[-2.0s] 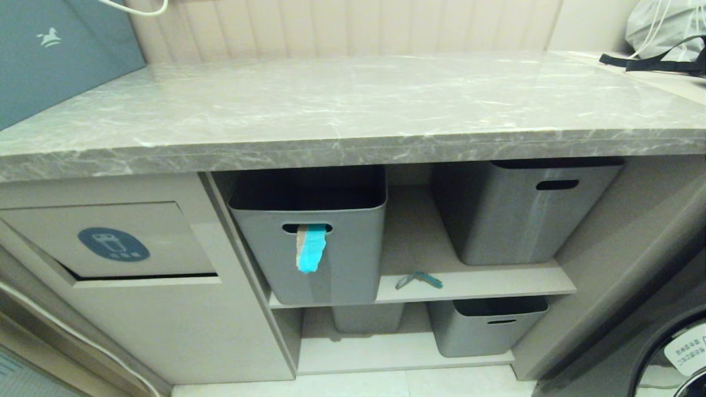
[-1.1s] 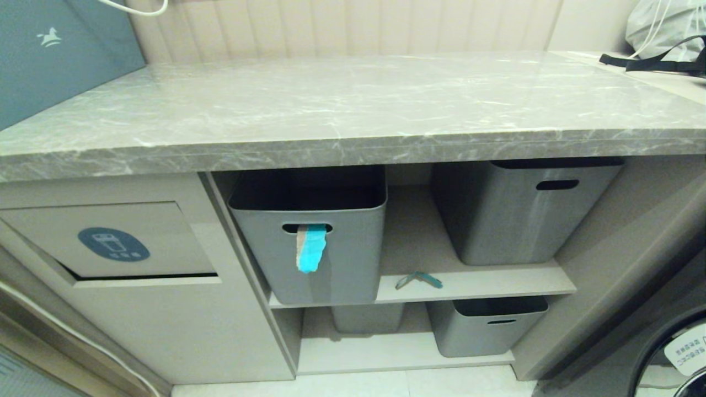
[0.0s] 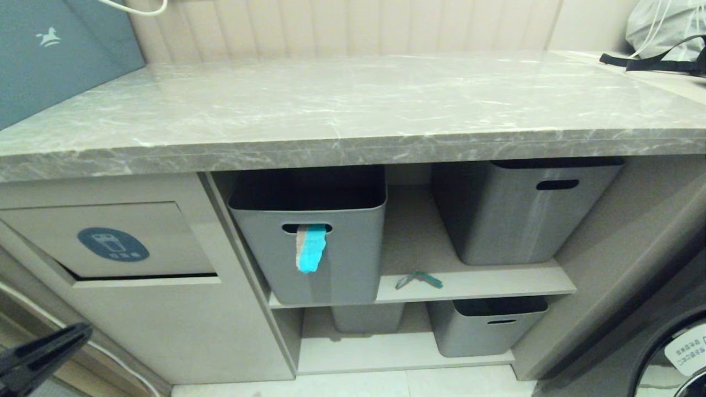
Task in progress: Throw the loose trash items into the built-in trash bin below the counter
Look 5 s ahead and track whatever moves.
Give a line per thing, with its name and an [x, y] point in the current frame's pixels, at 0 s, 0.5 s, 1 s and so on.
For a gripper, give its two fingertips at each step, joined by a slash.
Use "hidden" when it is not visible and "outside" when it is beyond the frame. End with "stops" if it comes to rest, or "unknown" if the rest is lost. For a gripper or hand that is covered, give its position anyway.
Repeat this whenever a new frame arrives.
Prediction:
robot's left gripper: [99, 320]/[101, 322] [173, 337]/[175, 339] [221, 307]/[222, 309] [254, 304]/[256, 306] [268, 291]/[269, 293] [272, 276]/[282, 299] [272, 269]/[291, 320] [269, 261]/[288, 324] [279, 247]/[298, 308] [296, 253]/[313, 316] [307, 233]/[322, 293]

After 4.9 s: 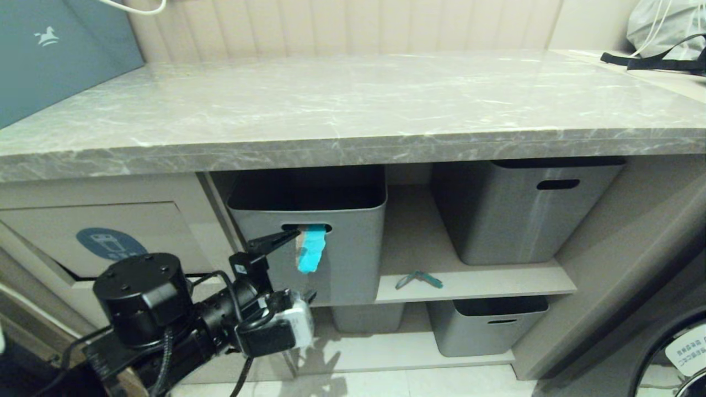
blue and brown wrapper: [311, 247] [311, 247] [311, 247] [310, 244] [311, 242] [312, 239] [304, 232] [290, 248] [250, 294] [181, 316] [105, 306]
robot's left gripper: [305, 233]/[321, 294] [310, 233]/[324, 292] [313, 226]/[327, 282] [312, 222]/[326, 277] [314, 230]/[323, 268] [319, 248]/[319, 250] [308, 239]/[309, 241] [289, 257]/[289, 259] [249, 301]/[250, 303] [157, 328]/[159, 329] [95, 312]/[97, 312]

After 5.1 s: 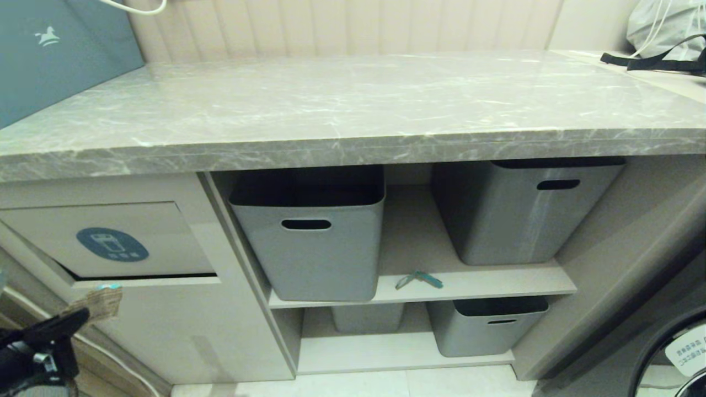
blue and brown wrapper: [95, 304] [102, 291] [119, 284] [137, 275] [152, 258] [160, 249] [165, 245] hidden hidden hidden hidden
trash bin flap with blue sticker: [110, 240] [110, 240] [110, 240] [110, 240] [114, 230] [117, 226] [118, 224] [115, 229] [112, 235] stops
robot's left gripper: [92, 308]/[95, 308] [99, 294]/[102, 294] [118, 289]/[121, 289] [139, 281]/[142, 281] [154, 261]/[156, 261] [162, 249]/[164, 249] [164, 246]/[166, 246] [151, 245]/[178, 247] [139, 249]/[178, 251] [141, 264]/[143, 264] [178, 278]/[180, 279]

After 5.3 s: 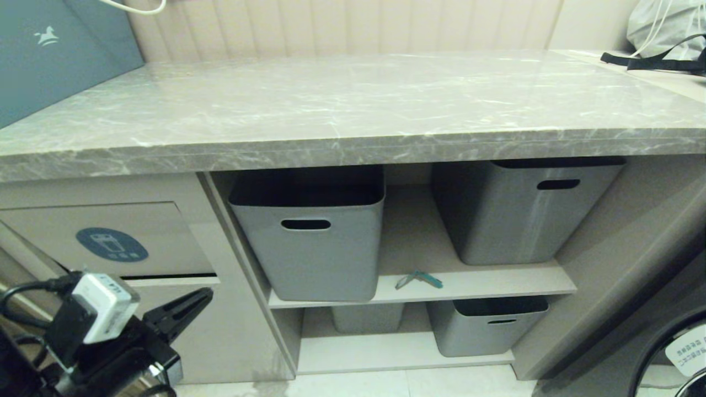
trash bin flap with blue sticker: [110, 240] [110, 240] [110, 240] [110, 240] [110, 240] [110, 240] [110, 240] [110, 240] [110, 240] [124, 227] [147, 205]
gray plastic basket: [312, 232] [312, 232] [312, 232] [312, 232] [312, 232] [312, 232] [312, 232] [312, 232] [312, 232] [315, 219] [321, 198]
robot's left gripper: [215, 291]/[217, 293] [229, 300]/[230, 301] [198, 304]/[200, 305] [97, 379]/[100, 380] outside outside outside stops

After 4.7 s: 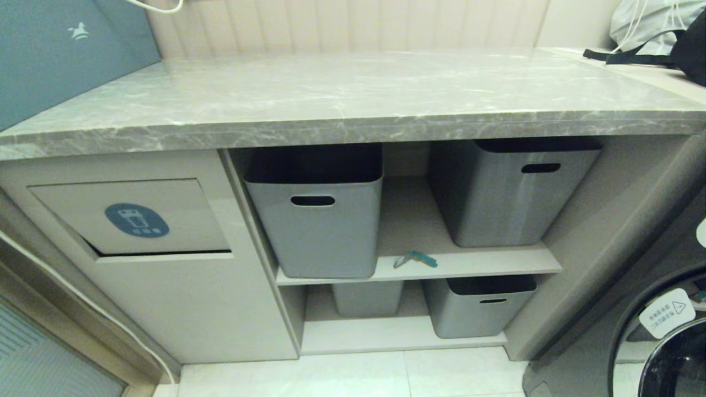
trash bin flap with blue sticker: [135, 217] [147, 205] [147, 205] [91, 227] [28, 271] stops
gray plastic basket: [318, 210] [321, 198] [321, 198] [277, 205] [199, 222] stops
robot's left gripper: outside outside outside outside outside outside outside outside [109, 359]/[111, 362] [228, 299]/[230, 302] [274, 296]/[275, 299]

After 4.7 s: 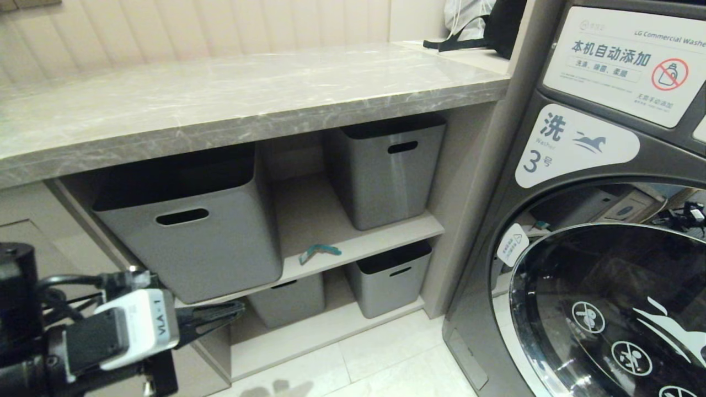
robot's left gripper: [248, 305]/[249, 307] [286, 286]/[287, 288] [310, 264]/[310, 266] [318, 257]/[322, 274] [316, 241]/[322, 278] [309, 236]/[314, 280] [312, 233]/[317, 278] [312, 229]/[318, 274] [311, 225]/[318, 269] [315, 226]/[322, 267] [320, 224]/[327, 264]

